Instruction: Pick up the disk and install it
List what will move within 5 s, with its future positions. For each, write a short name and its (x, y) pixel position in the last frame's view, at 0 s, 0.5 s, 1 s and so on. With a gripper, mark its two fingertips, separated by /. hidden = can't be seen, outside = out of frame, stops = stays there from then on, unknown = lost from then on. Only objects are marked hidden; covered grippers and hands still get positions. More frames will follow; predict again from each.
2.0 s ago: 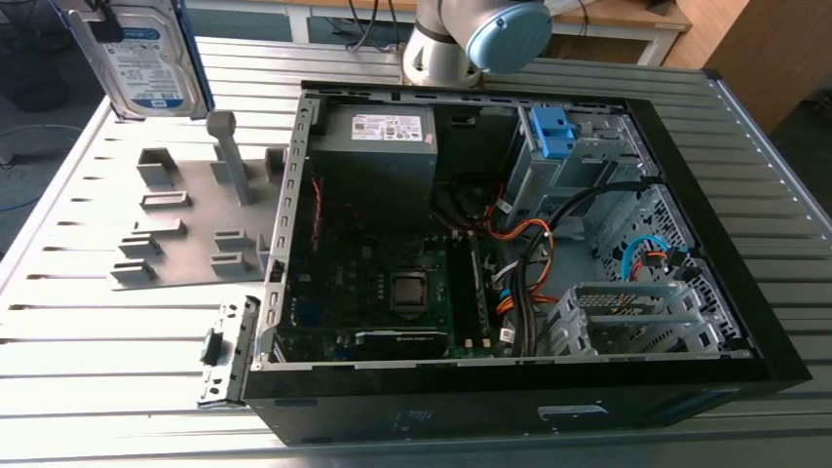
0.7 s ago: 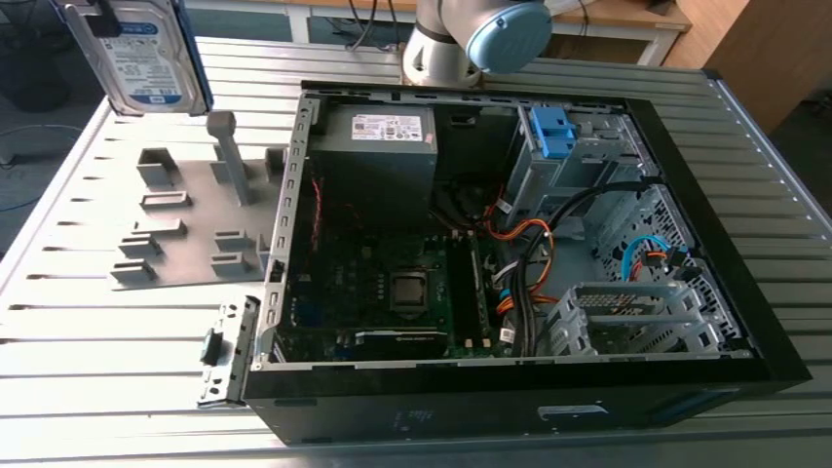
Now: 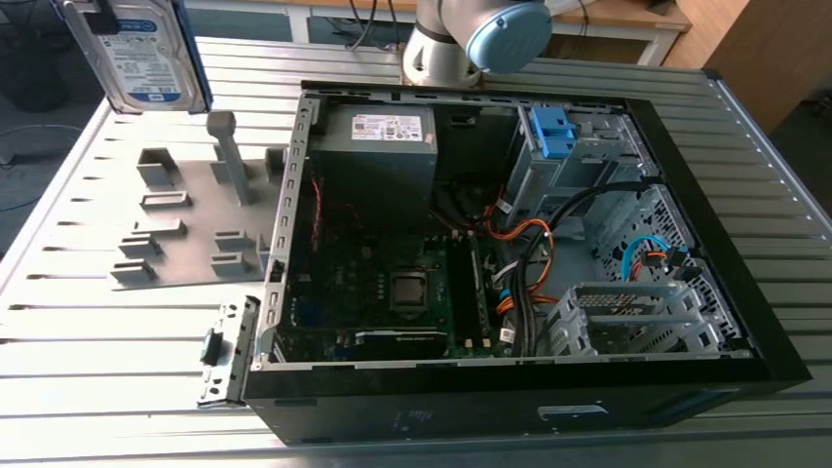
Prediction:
gripper: (115, 18)/(107, 32) (114, 17)/(106, 30) (113, 15)/(106, 29) (113, 13)/(105, 27) (112, 11)/(104, 25) (111, 10)/(103, 23) (110, 8)/(102, 21) (109, 5)/(101, 19) (108, 3)/(99, 16) stops

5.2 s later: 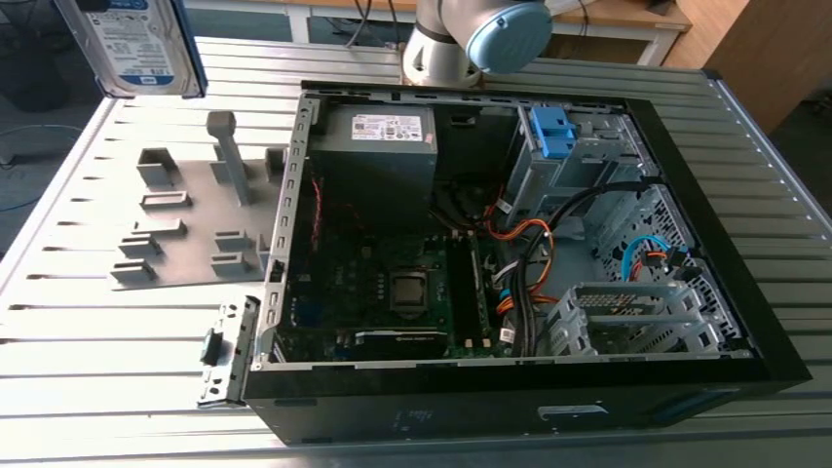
gripper: outside/(96, 9) outside/(95, 6) outside/(93, 3) outside/(92, 1) outside outside outside outside outside outside outside

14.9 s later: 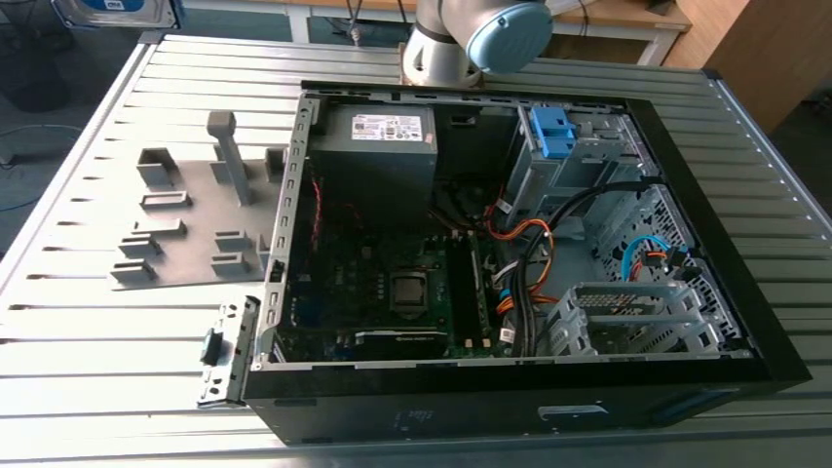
hard disk drive: (116, 12) (120, 12) (126, 12) (131, 12) (135, 12) (139, 12) (142, 13) (146, 13) (151, 13) (155, 13) (160, 13)

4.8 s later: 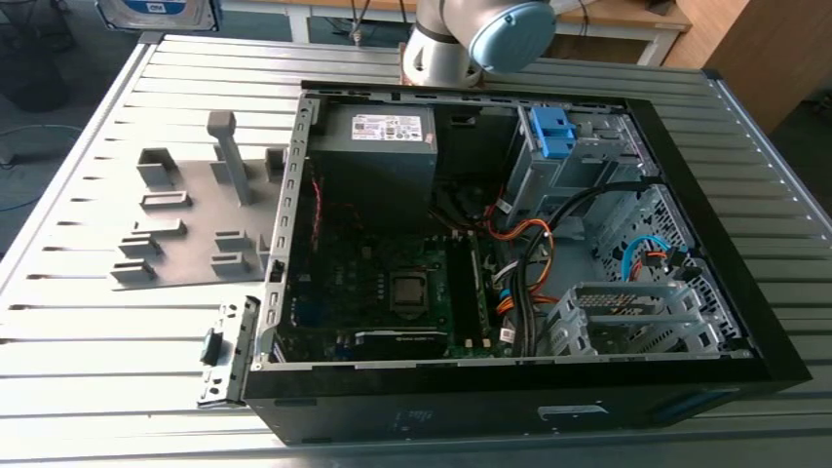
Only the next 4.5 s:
hard disk drive: (157, 13) (163, 13) (168, 13) (173, 13) (177, 14) (182, 14) (187, 14) (193, 14) (197, 14) (202, 14)

